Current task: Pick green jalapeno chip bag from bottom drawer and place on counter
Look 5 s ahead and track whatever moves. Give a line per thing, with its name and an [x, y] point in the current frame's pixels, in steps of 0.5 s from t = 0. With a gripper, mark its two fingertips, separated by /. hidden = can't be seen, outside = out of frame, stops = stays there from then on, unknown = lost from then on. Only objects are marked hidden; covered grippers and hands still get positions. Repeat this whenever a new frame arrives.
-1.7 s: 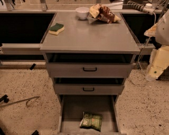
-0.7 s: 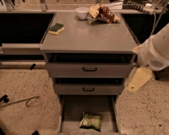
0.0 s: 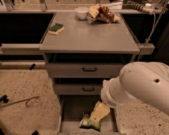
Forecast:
robot gripper with yellow fingers: [91, 122]/[104, 81] [90, 121]/[104, 82] [87, 118]/[101, 84] [85, 114]/[97, 87] [84, 113]/[97, 90] [85, 112]/[98, 90] [89, 112]/[101, 91] [96, 113]/[106, 95] [98, 115]/[107, 98] [99, 119]/[107, 102] [101, 126]/[107, 109]

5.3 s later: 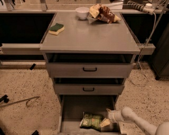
robot gripper with yellow fingers: [101, 126]/[107, 109] [98, 129]/[104, 112] [96, 132]/[101, 115] [95, 131]/[100, 114] [94, 128]/[99, 111] [92, 127]/[98, 110] [90, 125]/[98, 109] [90, 127]/[99, 111] [92, 129]/[100, 113] [93, 126]/[99, 115] [94, 125]/[98, 118]

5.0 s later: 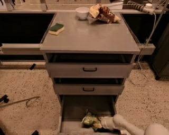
green jalapeno chip bag: [92, 121] [94, 107] [97, 106] [101, 110] [106, 116] [109, 114] [110, 113] [110, 102] [114, 85] [113, 79] [110, 59]
robot gripper with yellow fingers: [94, 125]/[98, 118] [97, 111]/[101, 105] [100, 109]/[104, 103] [103, 112]/[106, 106] [109, 119]/[112, 112] [112, 117]/[114, 111] [113, 117]/[115, 110] [114, 107]/[116, 99] [119, 91]/[121, 82] [118, 84]/[121, 75] [117, 63]/[119, 52]

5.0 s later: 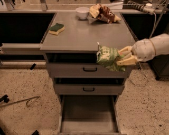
green jalapeno chip bag: [110, 59] [104, 41] [102, 35] [103, 29] [107, 20] [108, 26] [100, 34] [95, 36] [96, 36] [96, 35] [96, 31]
robot gripper with yellow fingers: [117, 63]/[119, 52] [110, 46]/[112, 33] [108, 40]/[111, 27] [108, 33]/[112, 21] [112, 24]/[117, 13] [113, 29]/[118, 20] [104, 37]/[107, 29] [99, 40]/[102, 32] [100, 40]/[103, 32] [100, 42]/[103, 31] [103, 48]/[102, 27]

